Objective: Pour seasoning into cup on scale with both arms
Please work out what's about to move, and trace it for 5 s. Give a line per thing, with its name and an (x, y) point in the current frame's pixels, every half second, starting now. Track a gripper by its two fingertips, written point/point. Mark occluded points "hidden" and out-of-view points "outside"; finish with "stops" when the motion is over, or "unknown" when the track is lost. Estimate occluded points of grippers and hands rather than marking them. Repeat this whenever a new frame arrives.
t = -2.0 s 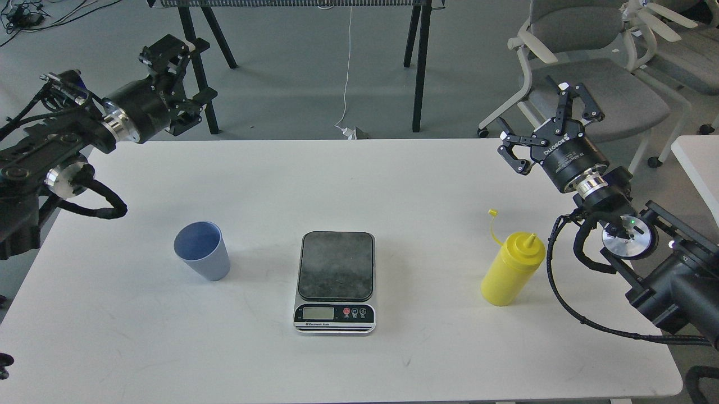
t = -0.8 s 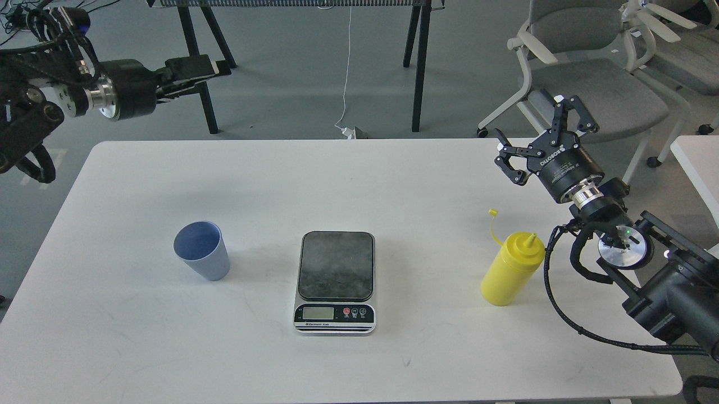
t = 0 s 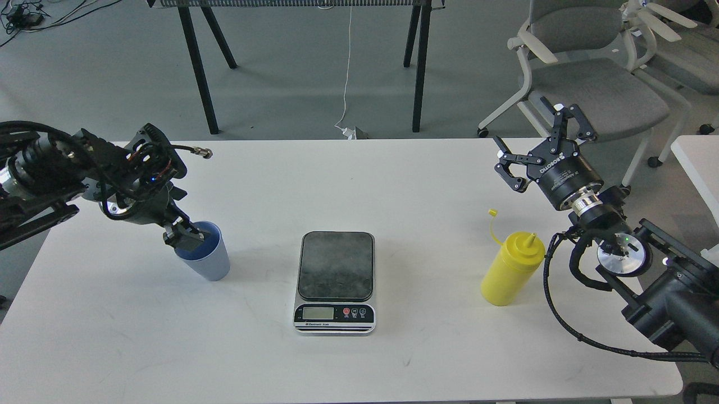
blue cup: (203, 251) (203, 251) (203, 251) (203, 251) (203, 251) (202, 244) (204, 232) (220, 208) (320, 193) (337, 232) (337, 245)
robot's left gripper: (206, 240)/(186, 202) (203, 240)/(183, 205) (202, 243)/(183, 210) (198, 244)/(184, 218) (197, 236)/(192, 226) (196, 232)/(195, 232) (196, 224)/(196, 223) (214, 194)/(214, 194) (316, 181)/(315, 180) (331, 217)/(331, 217) (333, 234)/(331, 230)
robot's right gripper: (544, 99)/(501, 134) (545, 104)/(501, 139) (545, 109)/(502, 143) (546, 112)/(503, 146) (546, 112)/(503, 146) (547, 113)/(504, 147) (546, 115)/(504, 148) (546, 115)/(504, 149) (547, 115)/(505, 149) (548, 116)/(505, 149) (553, 119)/(510, 152)

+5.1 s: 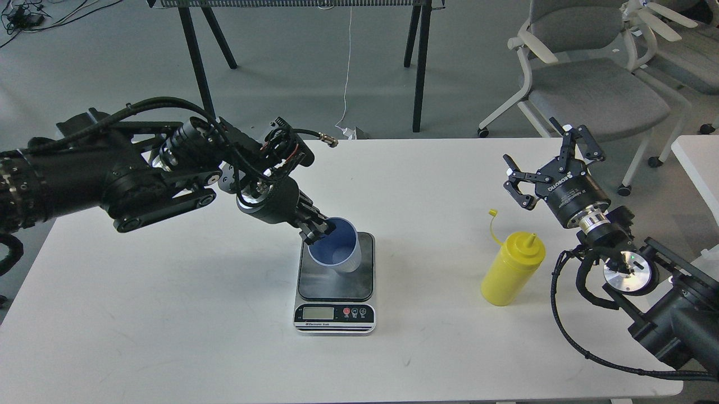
yellow squeeze bottle: (512, 269) (512, 269) (512, 269) (512, 269) (512, 269) (512, 269) (512, 269) (512, 269) (512, 265) (507, 263) (489, 235)
robot's left gripper: (333, 235)/(330, 228) (335, 240)/(319, 215) (349, 117)/(319, 108) (298, 40)/(273, 59) (290, 89)/(268, 107) (286, 102)/(264, 121) (279, 105)/(258, 124) (277, 114)/(255, 133) (277, 120)/(256, 139) (275, 132)/(254, 150) (277, 135)/(256, 153)
robot's right gripper: (553, 120)/(510, 153) (553, 120)/(510, 153) (584, 71)/(533, 109) outside/(718, 34) (706, 257)/(647, 258) (628, 277)/(575, 287) (568, 284)/(520, 298) (546, 272)/(499, 287) (548, 259)/(502, 273) (523, 248)/(481, 261) (495, 237)/(494, 238)

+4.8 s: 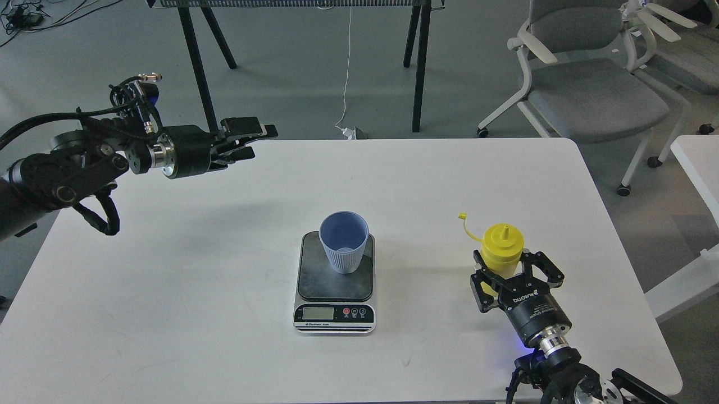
yellow squeeze bottle: (499, 261) (473, 190) (447, 118) (415, 103) (380, 125) (351, 151) (354, 142) (502, 85) (653, 27) (609, 132) (542, 218)
robot's left gripper: (276, 134)/(255, 153) (276, 138)/(255, 156) (276, 138)/(255, 157) (274, 138)/(253, 157) (274, 141)/(252, 160) (265, 143)/(243, 162) stops
robot's right gripper: (498, 242)/(491, 245) (494, 212)/(493, 212) (462, 84)/(461, 85) (383, 101)/(383, 101) (367, 133)/(367, 133) (338, 158)/(339, 158) (342, 147)/(342, 148) (409, 40)/(410, 40) outside (630, 140)/(629, 140) (543, 203)/(543, 203)

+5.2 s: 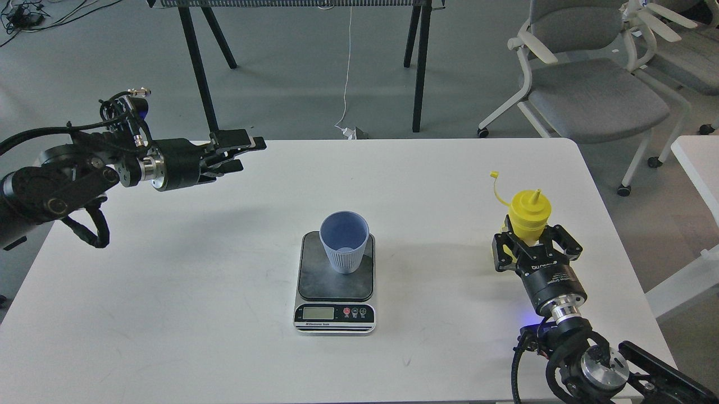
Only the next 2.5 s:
yellow squeeze bottle: (520, 228) (515, 232) (514, 248) stops
robot's left gripper: (265, 146)/(243, 165) (264, 148)/(242, 167) (264, 148)/(242, 167) (264, 148)/(242, 167) (259, 146)/(238, 165) (218, 96)/(208, 128)
robot's right gripper: (521, 213)/(520, 213) (523, 215)/(501, 218) (540, 230)/(492, 238) (563, 256)/(514, 266) (647, 258)/(587, 271) (647, 92)/(583, 115)

